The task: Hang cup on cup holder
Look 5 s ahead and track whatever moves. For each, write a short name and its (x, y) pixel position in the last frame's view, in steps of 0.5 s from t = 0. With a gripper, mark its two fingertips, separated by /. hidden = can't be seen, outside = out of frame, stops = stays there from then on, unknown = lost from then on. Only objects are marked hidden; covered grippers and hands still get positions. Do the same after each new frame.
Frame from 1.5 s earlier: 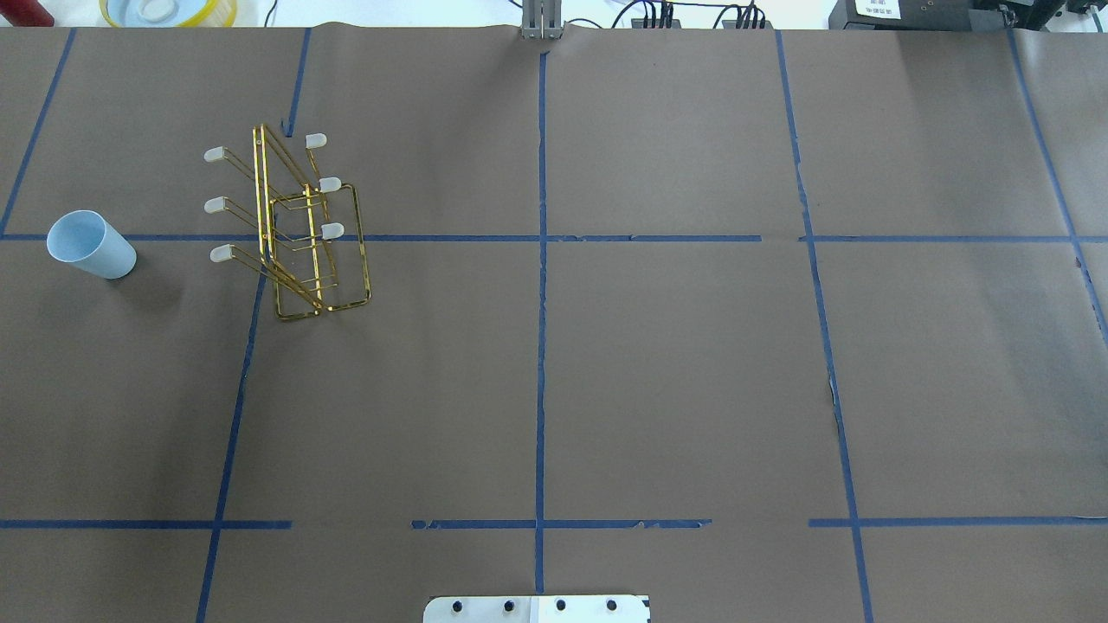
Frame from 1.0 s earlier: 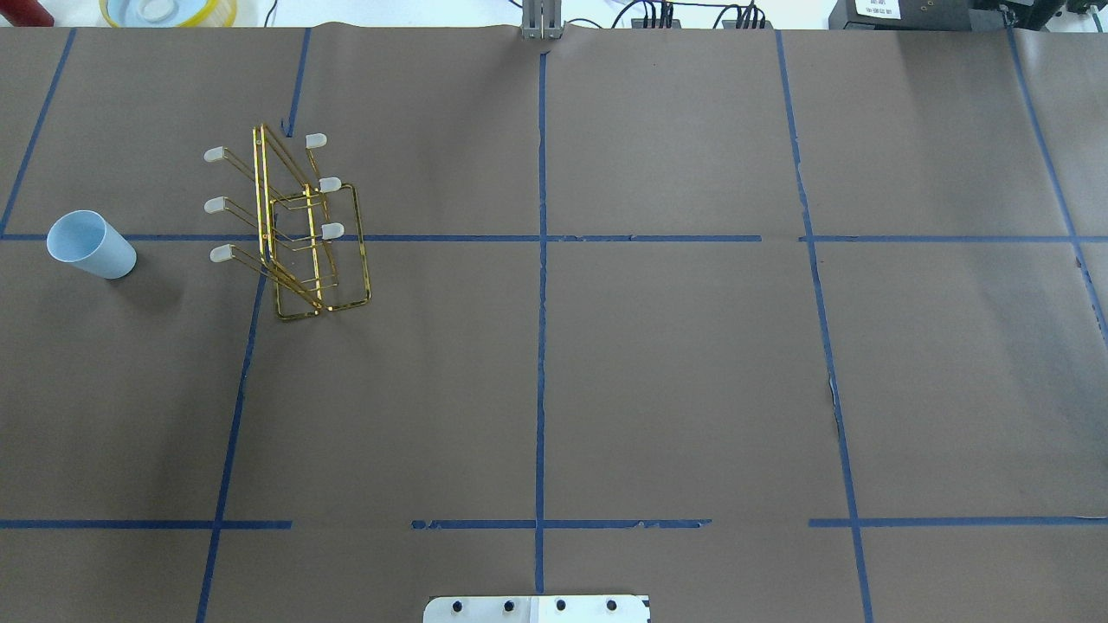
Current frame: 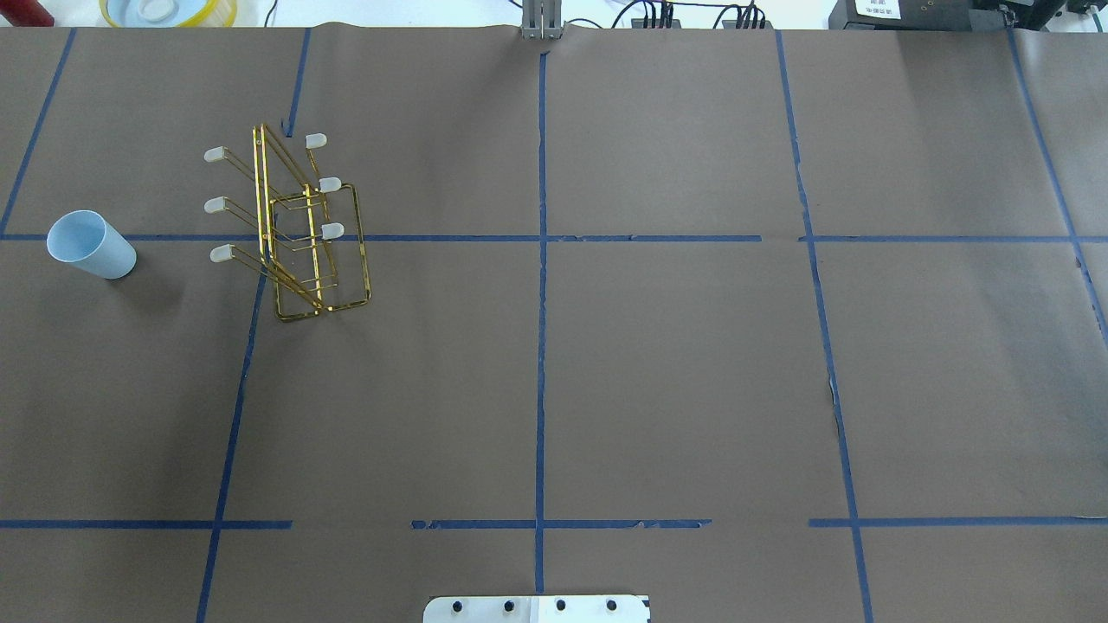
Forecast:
robot's left gripper: outside outside outside outside outside/(31, 136) outside/(44, 207) outside/(53, 257) (38, 296)/(106, 290) (45, 302)/(114, 296) (62, 277)/(127, 268) (51, 246)/(116, 233)

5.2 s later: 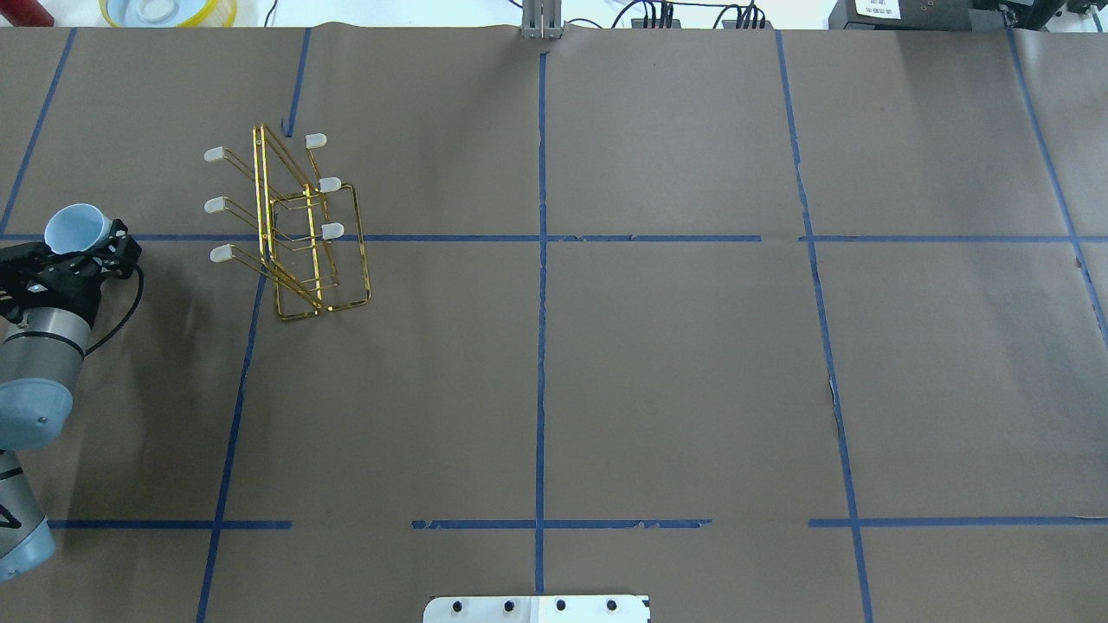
light blue cup: (88, 239) (87, 235) (87, 233) (89, 234) (91, 228) (87, 213) (59, 190) (34, 165) (17, 161) (15, 159) (6, 171)
robot's left gripper: (57, 237)/(120, 224) (62, 231)/(124, 218) (63, 235)/(126, 222) (72, 242)/(133, 229) (86, 235)/(129, 225) (85, 214)/(132, 207) (57, 188)/(114, 191) (16, 157)/(82, 172) outside/(47, 173) outside/(16, 165) outside

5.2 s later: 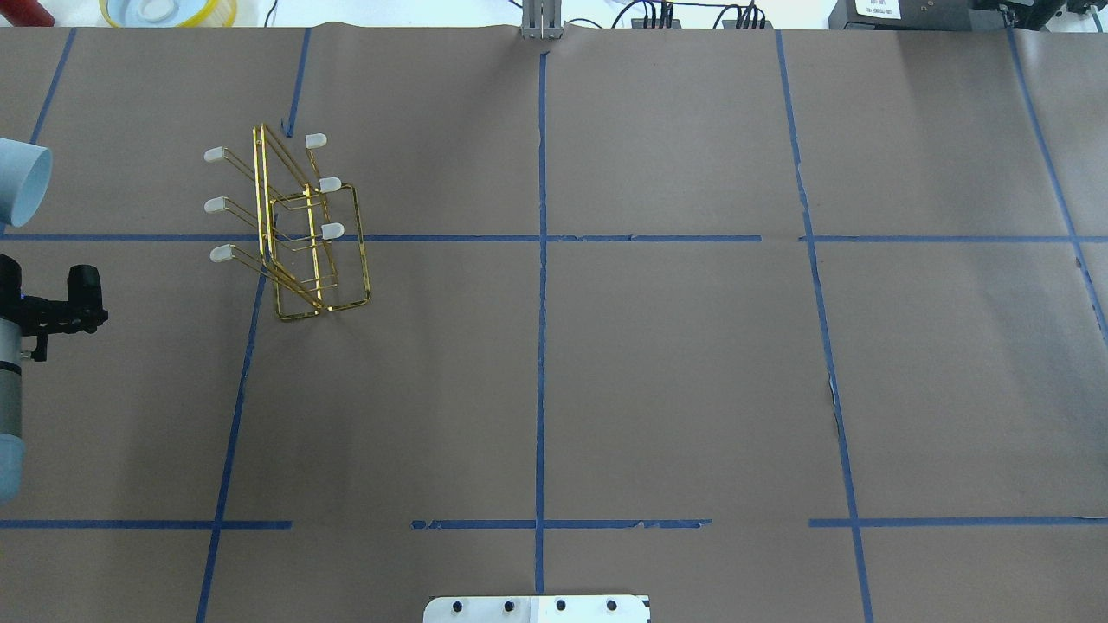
light blue cup: (5, 180) (50, 213) (91, 230) (131, 237) (152, 238) (172, 238) (191, 239) (205, 241) (224, 257) (236, 269) (233, 270)
robot's left gripper: outside (43, 175)/(29, 202) (96, 204)/(78, 228) (136, 207)/(110, 226) (167, 207)/(138, 225) (182, 209)/(151, 226) (199, 211)/(167, 228) (212, 214)/(180, 229) (217, 213)/(185, 230) (225, 213)/(182, 236) (215, 206)/(175, 230)

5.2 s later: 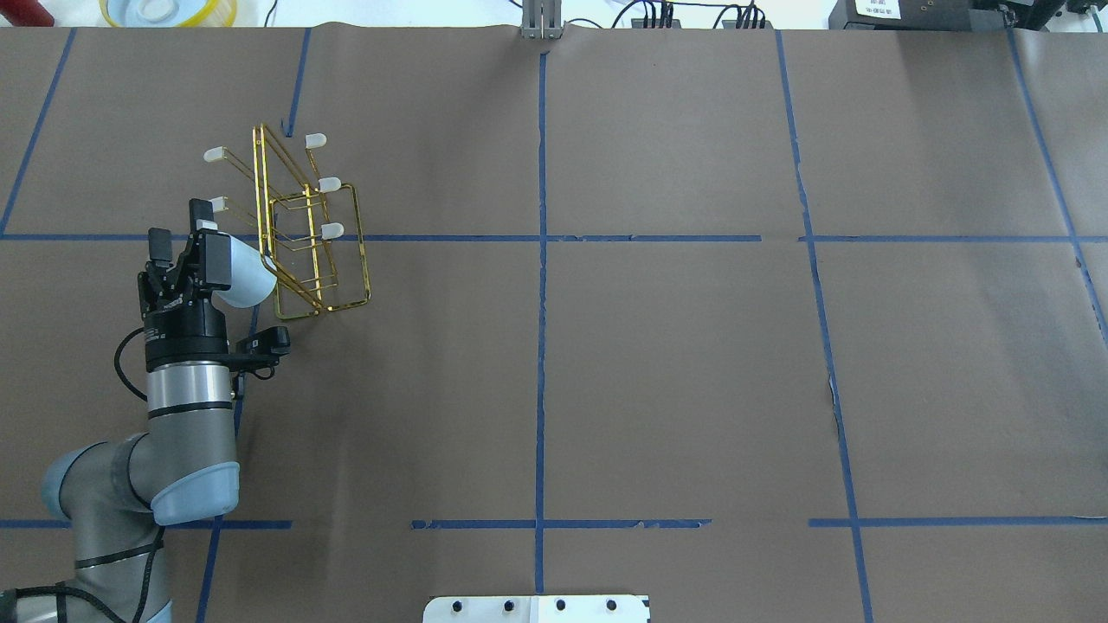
robot's left gripper: (201, 203)/(162, 228) (131, 196)/(98, 224) (69, 186)/(62, 220) (63, 188)/(104, 229) (94, 208)/(174, 249) (138, 231)/(220, 261) (197, 237)/(259, 262) (148, 191)/(205, 221) (39, 182)/(97, 210) outside outside

